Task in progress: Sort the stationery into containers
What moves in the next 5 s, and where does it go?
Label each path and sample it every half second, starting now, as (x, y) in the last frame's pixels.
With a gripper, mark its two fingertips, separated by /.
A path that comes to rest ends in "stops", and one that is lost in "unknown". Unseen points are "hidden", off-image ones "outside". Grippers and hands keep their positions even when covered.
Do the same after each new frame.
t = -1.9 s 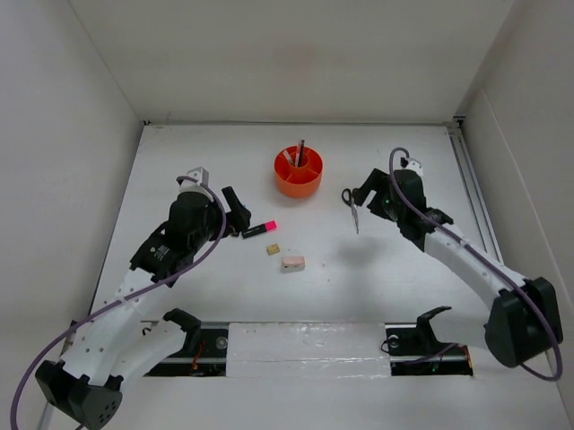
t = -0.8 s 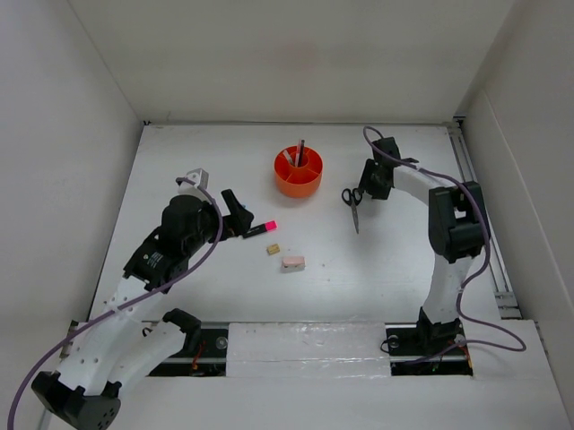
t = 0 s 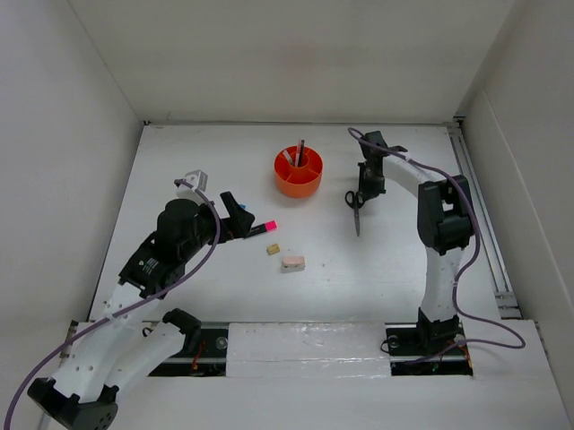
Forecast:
black-handled scissors: (355, 209) (351, 212) (309, 219) (279, 227) (275, 227) (271, 228) (270, 200) (249, 104) (265, 110) (282, 114) (290, 129)
robot's left gripper: (222, 221)/(252, 216) (238, 218)/(267, 215) (267, 210)/(289, 212) (265, 212)/(285, 214) (268, 214)/(278, 216) (275, 215)/(276, 215) (270, 185)/(272, 185) (250, 91)/(252, 91) (266, 104)/(267, 104) (285, 101)/(286, 102) (295, 115)/(295, 116)
robot's right gripper: (365, 200)/(365, 200) (367, 206)/(367, 206) (312, 201)/(312, 201) (286, 208)/(286, 208) (281, 208)/(281, 208) (278, 210)/(278, 210) (300, 193)/(330, 190) (345, 211)/(372, 207) (347, 219)/(375, 214) (347, 222)/(375, 216) (353, 225)/(380, 219)

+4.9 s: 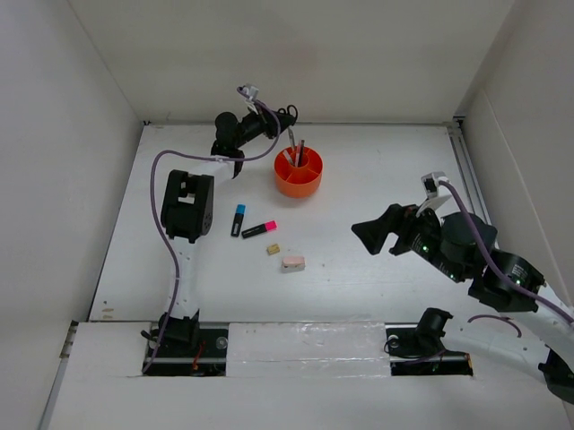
black-handled scissors: (290, 125) (291, 139) (291, 144) (296, 147) (304, 149) stops
robot's left gripper: (293, 115)/(294, 116) (294, 129)/(295, 130) (291, 144)/(294, 145) (283, 127)/(297, 136) (244, 120)/(268, 115) (183, 169)/(206, 151) (209, 210)/(235, 192) (224, 214)/(250, 202) (229, 214)/(247, 207) (231, 217)/(244, 213) (235, 215)/(241, 213)
robot's right gripper: (352, 224)/(380, 218) (355, 228)/(382, 222) (358, 229)/(384, 222) (359, 229)/(385, 223) (358, 224)/(387, 219) (343, 223)/(372, 220) (318, 238)/(345, 232) (322, 243)/(348, 236) (325, 246)/(349, 238) (331, 245)/(354, 236) (340, 247)/(361, 237)

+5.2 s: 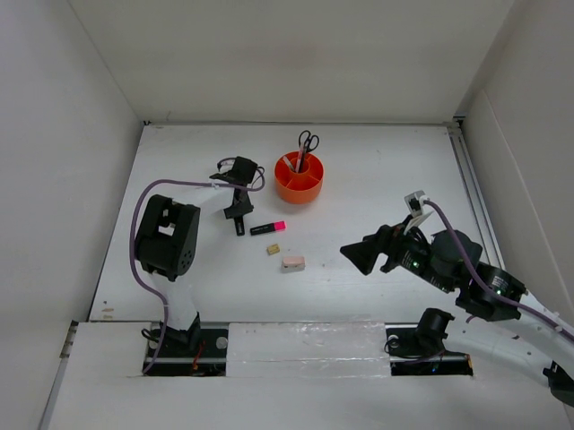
blue-capped highlighter: (239, 219) (231, 206) (259, 146) (271, 141) (277, 147) (278, 156) (279, 159) (280, 160) stops
robot's left gripper: (235, 215)/(241, 213) (227, 199)/(233, 197) (252, 122)/(259, 120) (270, 124)/(276, 124) (272, 137)/(276, 137) (274, 148)/(279, 147) (276, 151)/(280, 150) (277, 152)/(281, 151) stops
robot's right gripper: (340, 247)/(362, 237) (341, 246)/(363, 237) (344, 247)/(366, 239) (349, 249)/(371, 242) (348, 250)/(371, 243) stops

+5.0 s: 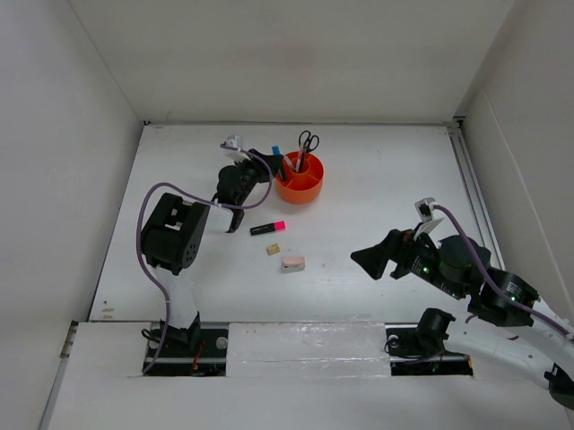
robot's left gripper: (277, 155)/(281, 155) (275, 162)/(281, 160) (264, 162)/(283, 158) (229, 168)/(255, 160) (238, 188)/(270, 188) (248, 220)/(276, 228) (253, 221)/(279, 232) (255, 219)/(280, 230) (264, 220)/(277, 226) (266, 221)/(271, 223) (239, 201)/(245, 202)
robot's right gripper: (351, 253)/(373, 246) (351, 253)/(373, 246) (351, 253)/(373, 246) (348, 255)/(369, 246) (349, 263)/(368, 250) (344, 265)/(361, 251) stops

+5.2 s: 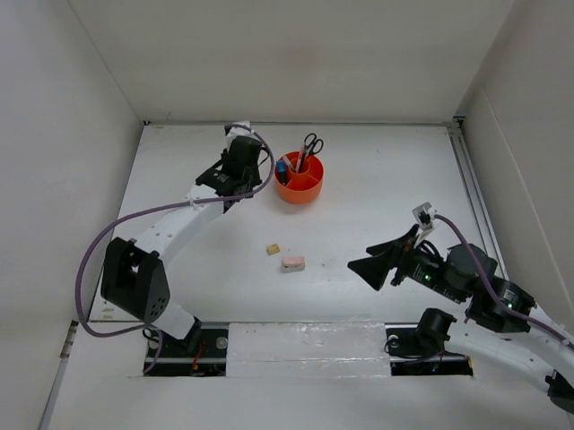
pink-capped highlighter: hidden (279, 142) (279, 147) (280, 153) (279, 156) (279, 161) (279, 167) (281, 171) stops
robot's left gripper: (244, 173)/(251, 173) (275, 134)/(281, 134) (274, 137)/(280, 137) (275, 146)/(280, 146) (275, 151)/(280, 151) (275, 156)/(280, 155) (275, 162)/(280, 161) (275, 164)/(282, 163) (255, 156)/(281, 151) (217, 179)/(241, 160) (207, 224)/(235, 205)
robot's right gripper: (348, 262)/(365, 248) (356, 253)/(374, 244) (356, 253)/(375, 245) (355, 254)/(374, 246) (354, 254)/(374, 246) (354, 255)/(373, 247) (354, 256)/(372, 248) (353, 256)/(372, 248) (351, 257)/(370, 249) (317, 262)/(341, 252) (295, 274)/(315, 254)

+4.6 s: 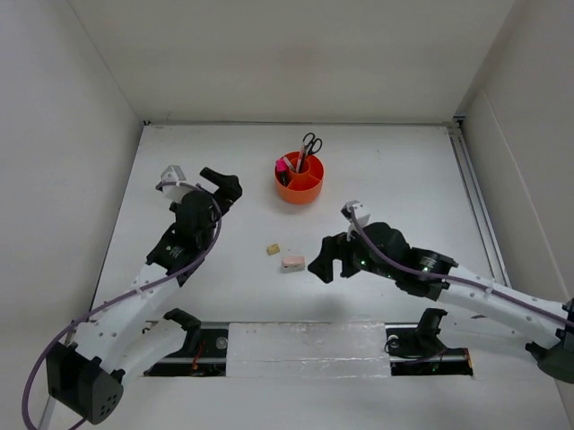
pink and white eraser: (293, 263) (293, 263) (293, 263) (293, 263) (293, 263) (293, 261) (306, 224) (324, 179) (331, 154) (324, 161) (320, 169)
robot's left gripper: (212, 197)/(234, 177) (199, 222)/(229, 205) (189, 219)/(222, 205) (188, 219)/(221, 206) (191, 219)/(224, 208) (190, 219)/(223, 208) (190, 219)/(223, 208) (189, 220)/(222, 209) (185, 220)/(218, 209) stops
robot's right gripper: (308, 266)/(332, 255) (294, 274)/(312, 252) (284, 268)/(293, 248) (284, 269)/(292, 251) (284, 267)/(290, 254) (285, 264)/(288, 258) (294, 227)/(301, 223) (342, 151)/(349, 153) (329, 142)/(335, 145) (324, 144)/(330, 147) (318, 155)/(324, 158)

